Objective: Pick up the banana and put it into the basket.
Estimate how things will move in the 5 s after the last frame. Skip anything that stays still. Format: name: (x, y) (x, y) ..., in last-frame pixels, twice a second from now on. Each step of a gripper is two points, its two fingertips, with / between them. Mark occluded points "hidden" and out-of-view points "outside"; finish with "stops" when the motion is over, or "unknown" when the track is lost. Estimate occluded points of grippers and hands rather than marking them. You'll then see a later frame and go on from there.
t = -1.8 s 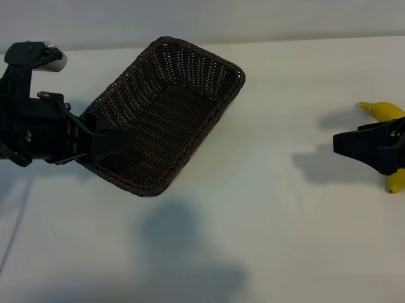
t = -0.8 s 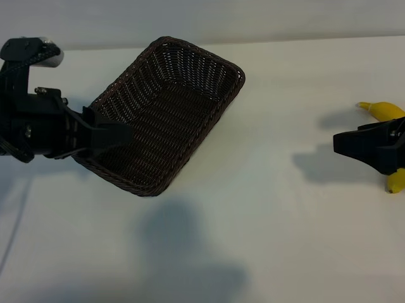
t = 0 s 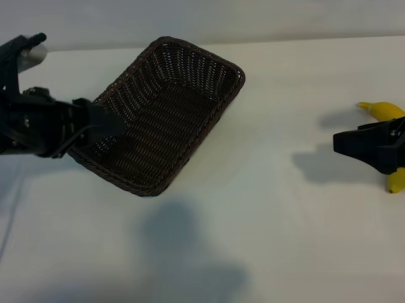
dark brown wicker basket: (159, 117) (159, 117) (159, 117) (159, 117) (159, 117) (159, 117) (158, 117) (157, 119) (162, 117) (179, 112) (192, 100)
robot's left gripper: (95, 131)/(120, 125) (45, 167)/(75, 154) (51, 182)/(78, 160) (71, 182)/(94, 158) (78, 186)/(98, 161) (86, 186)/(105, 161) (93, 186)/(107, 167) (98, 176)/(103, 169) (97, 172)/(102, 165) (107, 146)/(113, 140) (101, 110)/(109, 107)

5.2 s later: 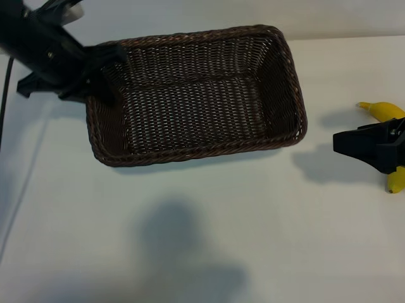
dark brown wicker basket: (197, 96) (207, 112) (221, 122) (225, 130) (225, 136) stops
robot's left gripper: (104, 101)/(113, 98) (121, 104)/(129, 102) (146, 117)/(153, 116) (147, 124)/(154, 123) (149, 128)/(156, 127) (144, 129)/(166, 125) (119, 117)/(145, 115) (74, 74)/(104, 77) (3, 67)/(34, 65) outside/(17, 49) outside/(15, 72)

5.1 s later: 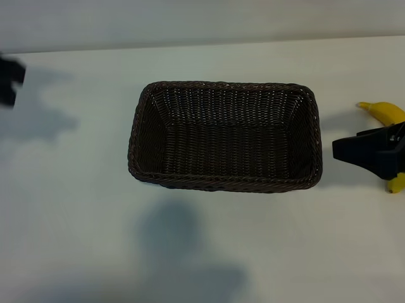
robot's left gripper: outside/(8, 92) outside outside outside outside outside outside stops
robot's right gripper: (338, 149)/(359, 142) (338, 150)/(358, 142) (338, 150)/(358, 143) (338, 150)/(358, 143) (338, 150)/(359, 143) (338, 150)/(359, 143) (340, 145)/(361, 138) (355, 96)/(379, 93) (386, 96)/outside (399, 119)/outside outside

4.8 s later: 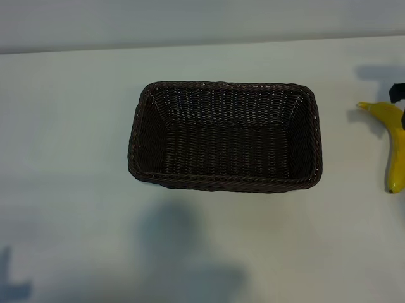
yellow banana: (394, 141) (394, 141) (394, 141) (394, 141) (394, 142) (395, 141) (402, 120) (386, 107) (337, 97) (280, 98) (244, 104)
robot's right gripper: outside (403, 130)/outside (392, 140)/outside (388, 143)/outside (388, 144)/outside (392, 145)/outside outside (397, 109)/outside (331, 101)/(349, 89) (275, 100)/(290, 84) (238, 107)/(243, 84)

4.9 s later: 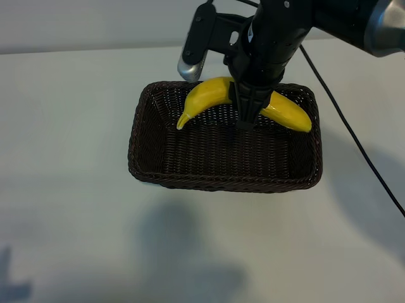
yellow banana: (246, 102) (236, 117) (234, 126) (235, 147) stops
robot's right gripper: (239, 107)/(244, 84) (229, 122)/(233, 101) (228, 132)/(232, 112) (228, 137)/(234, 111) (237, 118)/(245, 91) (269, 73)/(287, 56) (355, 57)/(384, 55) (387, 54)/outside outside outside outside

